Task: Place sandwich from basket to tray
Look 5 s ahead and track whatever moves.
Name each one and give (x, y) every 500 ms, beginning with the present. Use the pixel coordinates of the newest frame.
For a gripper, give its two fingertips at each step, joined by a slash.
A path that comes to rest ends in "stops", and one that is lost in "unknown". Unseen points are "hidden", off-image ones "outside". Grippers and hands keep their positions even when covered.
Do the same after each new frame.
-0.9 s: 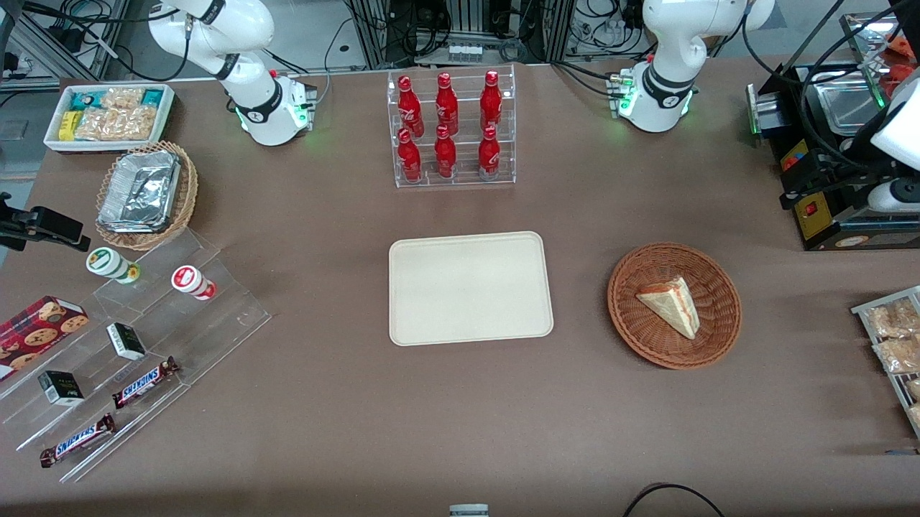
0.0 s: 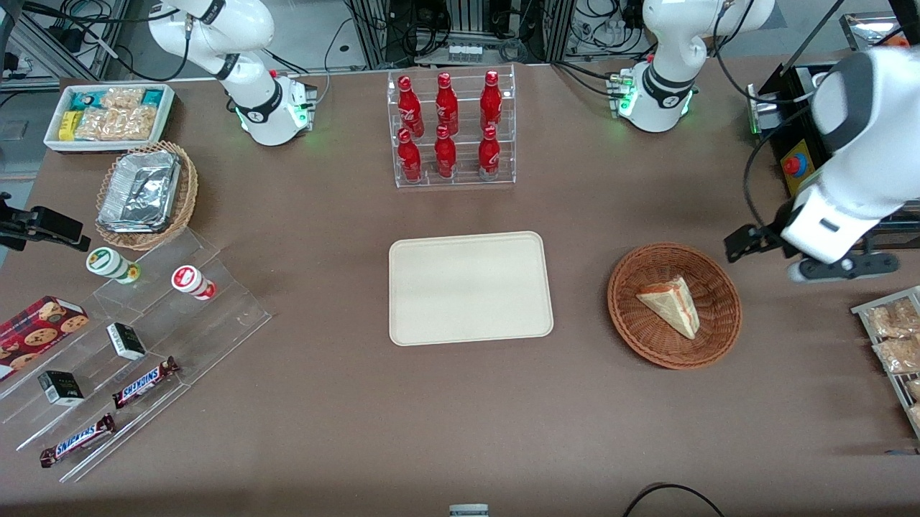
triangular sandwich: (671, 306) (671, 306) (671, 306) (672, 306) (686, 307) (677, 279) (601, 279) (524, 280) (469, 281) (469, 285) (469, 288)
gripper: (732, 257)/(783, 252) (678, 291)/(709, 269) (664, 296)/(690, 272) (659, 302)/(680, 282) (680, 302)/(689, 293) (675, 263)/(681, 259) (557, 231)/(565, 230) (484, 246)/(491, 246) (464, 264)/(471, 264) (466, 273)/(473, 273) (451, 269)/(484, 268)

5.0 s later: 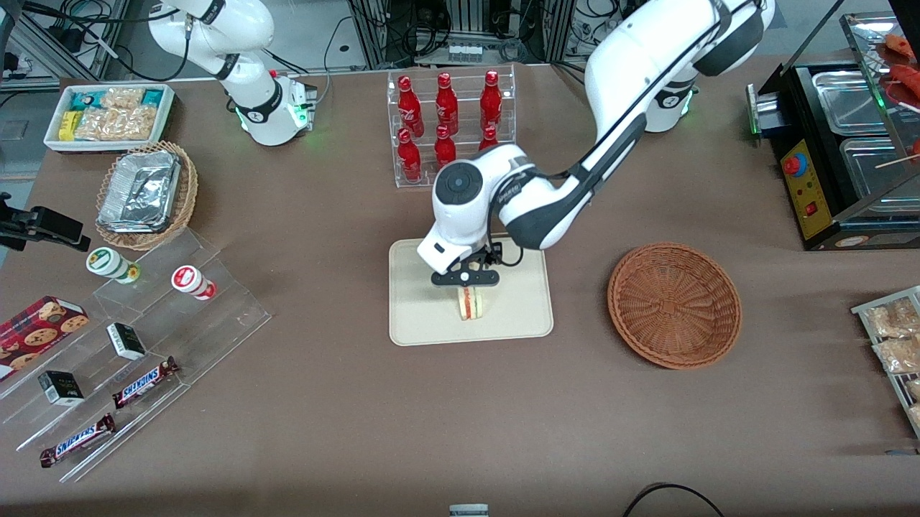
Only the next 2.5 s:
gripper: (450, 268)/(485, 267) (471, 242)/(520, 235) (585, 221)/(641, 208) (700, 207)/(762, 198) (799, 200)/(863, 197) (810, 216)/(874, 212)

